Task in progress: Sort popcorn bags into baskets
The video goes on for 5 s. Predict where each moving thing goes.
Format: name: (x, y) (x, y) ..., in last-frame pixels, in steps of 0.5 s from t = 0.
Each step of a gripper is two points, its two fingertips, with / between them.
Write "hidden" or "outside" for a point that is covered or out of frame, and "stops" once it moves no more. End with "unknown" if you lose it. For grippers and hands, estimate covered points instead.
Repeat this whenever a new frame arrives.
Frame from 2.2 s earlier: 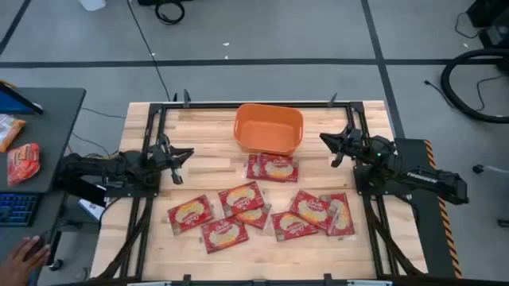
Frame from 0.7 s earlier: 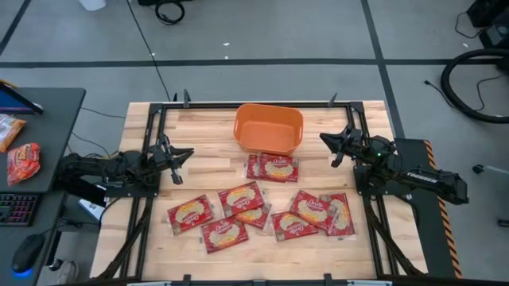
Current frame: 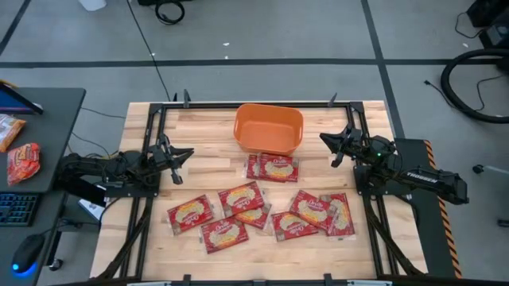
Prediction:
robot's left gripper: (194, 149)/(195, 151) (195, 153)/(195, 154) (195, 181)/(194, 182) (200, 194)/(198, 198) (209, 195)/(207, 204) (226, 205)/(225, 215) (239, 207)/(241, 218) (248, 203)/(250, 214) (248, 200)/(251, 211) (251, 201)/(255, 212) (244, 203)/(247, 213)
robot's right gripper: (320, 135)/(320, 134) (320, 135)/(320, 134) (320, 135)/(320, 134) (320, 135)/(320, 134) (320, 135)/(320, 134) (320, 135)/(320, 134) (323, 130)/(323, 129) (316, 145)/(316, 144) (311, 156)/(311, 155) (309, 160)/(309, 159) (309, 160)/(309, 159)

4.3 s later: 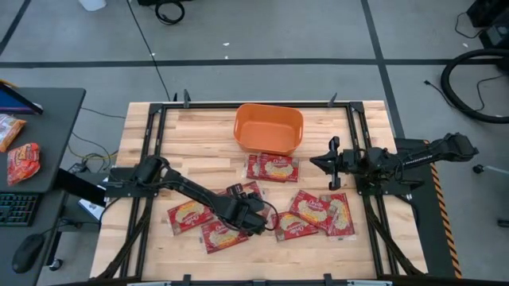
red popcorn bag: (241, 199) (241, 196) (240, 194) (240, 193) (240, 192) (238, 191) (246, 174) (261, 148) (266, 133) (265, 137) (265, 138)
red popcorn bag: (250, 212) (248, 210) (247, 208) (246, 207) (246, 206) (244, 204) stops
robot's left gripper: (247, 202)/(251, 212) (246, 203)/(250, 213) (242, 199)/(244, 210) (244, 198)/(244, 208) (244, 194)/(245, 204) (243, 197)/(243, 200) (246, 192)/(246, 193) (267, 155)/(267, 156) (268, 136)/(268, 137) (276, 155)/(274, 164) (286, 171)/(287, 180)

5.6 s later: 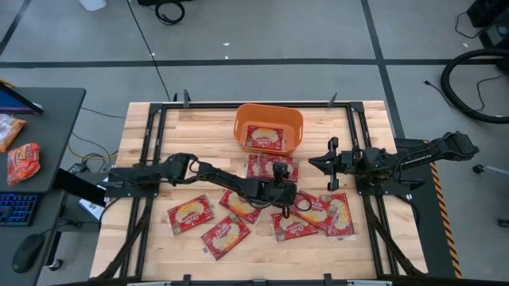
red popcorn bag: (278, 168) (278, 166) (271, 163) (268, 146) (266, 130) stops
red popcorn bag: (266, 168) (266, 168) (263, 168) (263, 168) (263, 168) (263, 168) (263, 168) (263, 167) (264, 167) (266, 160) (267, 132)
robot's left gripper: (289, 172)/(289, 182) (288, 172)/(288, 176) (282, 175)/(282, 175) (278, 151)/(278, 151) (277, 126)/(277, 128) (279, 159)/(278, 169) (266, 174)/(266, 184) (263, 171)/(262, 179) (261, 177)/(261, 177) (267, 159)/(267, 159) (270, 123)/(270, 123)

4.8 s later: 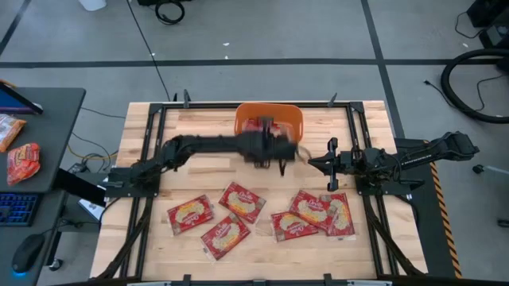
red popcorn bag: (243, 203) (243, 203) (243, 203) (243, 203) (243, 203) (243, 203) (244, 202) (247, 195) (258, 180) (261, 138) (270, 132)
robot's left gripper: (266, 136)/(266, 136) (266, 118)/(267, 124) (269, 179)/(266, 190) (245, 200)/(243, 210) (227, 203)/(225, 211) (228, 201)/(226, 209) (224, 200)/(222, 206) (227, 198)/(227, 198) (253, 165)/(253, 165) (256, 115)/(256, 115) (254, 123)/(255, 125)

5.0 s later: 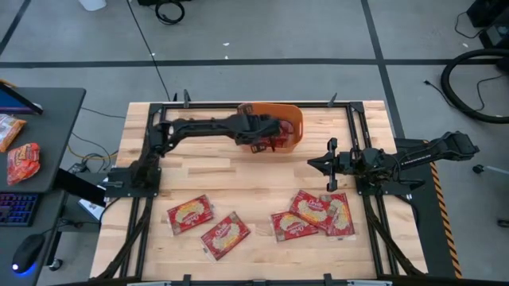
red popcorn bag: (190, 214) (190, 214) (190, 214) (190, 214) (190, 214) (190, 213) (198, 209) (226, 186) (253, 152) (258, 134) (259, 126)
robot's left gripper: (254, 123)/(255, 125) (261, 168)/(261, 178) (230, 208)/(233, 218) (193, 223)/(196, 232) (192, 224)/(196, 233) (191, 220)/(195, 228) (188, 220)/(188, 221) (223, 191)/(223, 192) (256, 153)/(256, 154) (259, 130)/(259, 132) (271, 178)/(270, 187)

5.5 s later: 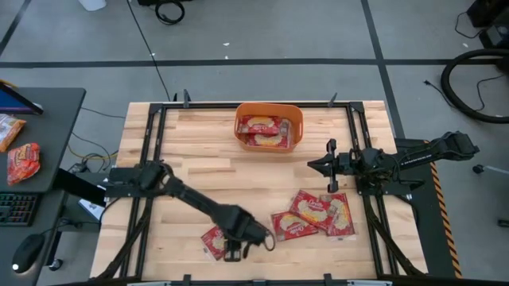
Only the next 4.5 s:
red popcorn bag: (225, 236) (227, 212) (229, 197) (228, 195) (226, 192) (225, 190) (238, 174) (254, 155) (266, 134) (270, 135)
robot's left gripper: (235, 237)/(234, 245) (234, 202)/(232, 209) (237, 196)/(238, 203) (231, 200)/(236, 213) (225, 198)/(229, 208) (216, 198)/(217, 201) (221, 192)/(221, 192) (243, 165)/(243, 165) (257, 133)/(257, 133) (252, 128)/(254, 132)

